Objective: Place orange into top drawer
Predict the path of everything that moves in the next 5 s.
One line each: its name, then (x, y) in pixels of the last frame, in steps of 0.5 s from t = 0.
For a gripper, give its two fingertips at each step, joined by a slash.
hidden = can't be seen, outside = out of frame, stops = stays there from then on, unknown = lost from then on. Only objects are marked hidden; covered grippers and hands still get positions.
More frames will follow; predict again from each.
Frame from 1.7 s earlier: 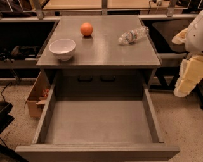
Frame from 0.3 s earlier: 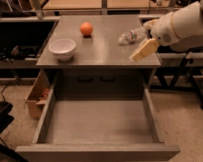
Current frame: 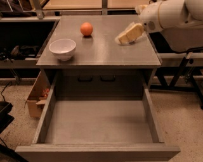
orange: (87, 29) (87, 29) (87, 29) (87, 29) (87, 29) (87, 29) (87, 29) (85, 29) (83, 28) (84, 19) (91, 9)
robot gripper with cream fingers: (117, 41)/(136, 9) (117, 36)/(139, 4) (112, 36)/(134, 7) (102, 37)/(122, 14) (89, 35)/(107, 17) (81, 35)/(97, 20) (77, 35)/(92, 22) (76, 34)/(86, 25) (77, 31)/(83, 25) (78, 24)/(83, 17) (84, 15)/(90, 7)

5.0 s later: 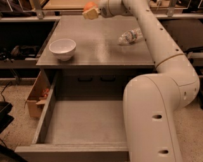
orange: (91, 9) (104, 14) (112, 28) (115, 47) (112, 71) (112, 88) (111, 103) (109, 114) (109, 119) (108, 122) (109, 122)
robot gripper with cream fingers: (84, 15)/(90, 7) (96, 19)/(103, 12) (104, 32)/(111, 24) (107, 50)/(113, 43) (104, 74)/(110, 67) (104, 92)/(110, 85) (102, 107)/(108, 101) (100, 119)/(107, 112) (100, 123)/(107, 117) (99, 127)/(107, 120) (99, 127)/(107, 120)

